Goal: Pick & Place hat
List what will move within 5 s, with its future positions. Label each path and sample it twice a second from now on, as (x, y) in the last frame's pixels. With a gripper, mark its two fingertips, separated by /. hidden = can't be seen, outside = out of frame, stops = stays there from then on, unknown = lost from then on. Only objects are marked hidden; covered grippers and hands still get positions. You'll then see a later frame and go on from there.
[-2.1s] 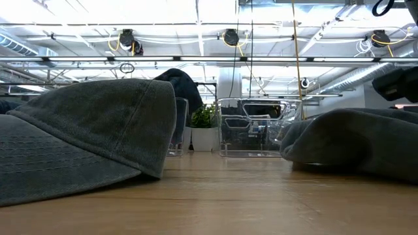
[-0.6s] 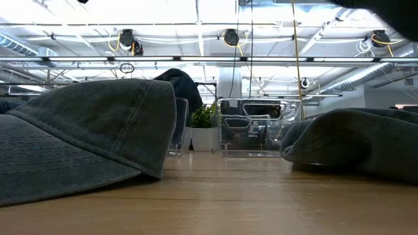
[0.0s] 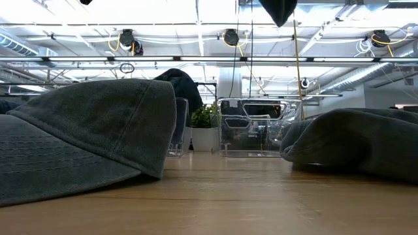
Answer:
dark navy baseball cap: (278, 5) (272, 6) (268, 5) (258, 3) (249, 2) (238, 4) (236, 4) (241, 3) (246, 2) (226, 2) (191, 2)

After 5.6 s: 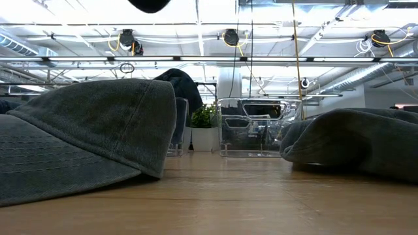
dark navy baseball cap: (149, 3) (170, 2) (176, 1) (188, 2) (190, 1) (187, 1) (206, 1) (231, 1) (250, 1) (245, 1) (241, 1)

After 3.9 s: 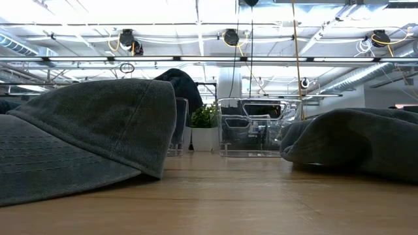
dark navy baseball cap: (251, 1) (246, 1) (241, 1) (239, 1) (237, 1) (236, 1) (233, 1) (231, 1) (214, 1) (171, 5) (156, 13)

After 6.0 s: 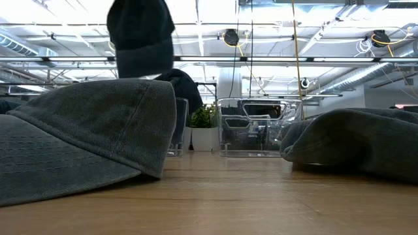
dark navy baseball cap: (141, 34) (157, 60) (155, 82) (155, 88) (155, 94) stops
robot's left gripper: outside (153, 26)/(152, 26) (154, 54)/(154, 54) (151, 74)/(151, 74) (156, 77)/(156, 78) (158, 58)/(161, 56) (142, 14)/outside outside outside outside outside

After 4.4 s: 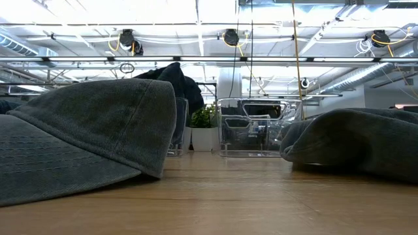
dark navy baseball cap: (9, 121) (9, 121) (9, 121) (9, 121) (9, 121) (9, 121) (9, 121) (9, 120) (9, 119) (23, 85) (40, 44)
robot's left gripper: outside outside outside outside outside outside outside outside outside outside (60, 17)/(61, 17)

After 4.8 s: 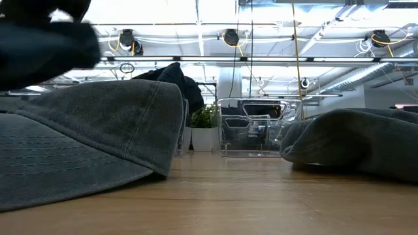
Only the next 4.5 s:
dark navy baseball cap: (34, 54) (49, 30) (64, 7) hidden hidden hidden hidden hidden hidden (221, 1)
robot's left gripper: (37, 49)/(37, 49) outside outside outside outside outside outside outside outside outside

